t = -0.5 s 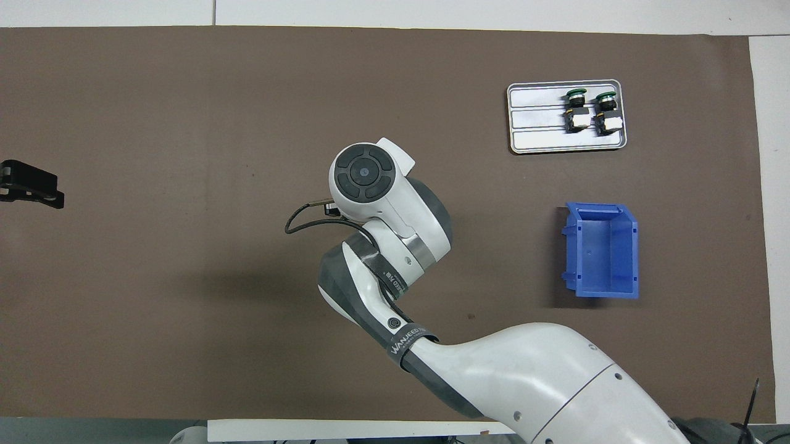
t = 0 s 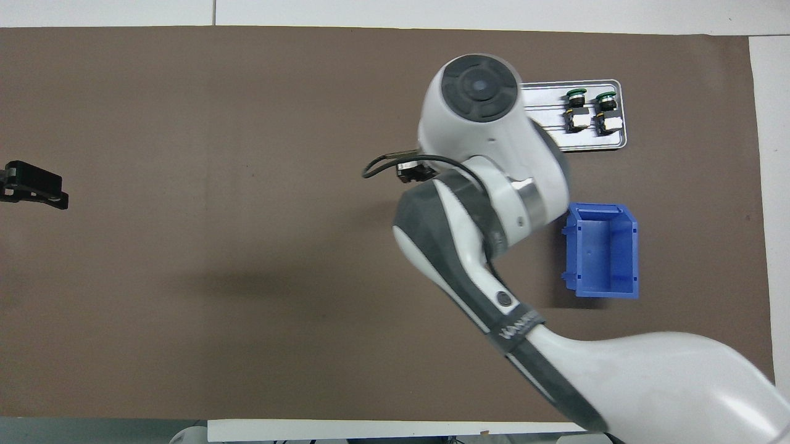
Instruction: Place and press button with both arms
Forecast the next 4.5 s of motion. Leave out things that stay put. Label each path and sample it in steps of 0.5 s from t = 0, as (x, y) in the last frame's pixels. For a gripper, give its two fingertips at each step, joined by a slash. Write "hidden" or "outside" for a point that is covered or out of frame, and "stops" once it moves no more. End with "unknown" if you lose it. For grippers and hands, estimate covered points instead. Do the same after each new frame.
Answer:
robot's left gripper: (58, 201)/outside (67, 201)/outside (68, 202)/outside (77, 203)/(8, 208) (83, 204)/(15, 209) (82, 204)/(13, 209) (80, 203)/(11, 209) (73, 203)/(4, 210) (64, 203)/outside (66, 202)/outside
robot's right gripper: (448, 176)/(430, 178) (604, 207)/(586, 212) (624, 236)/(607, 239) (609, 242)/(593, 246) (609, 241)/(589, 246) (613, 238)/(588, 243) (641, 220)/(601, 228) (760, 185)/(691, 191) (789, 177)/(718, 178) outside/(719, 177)

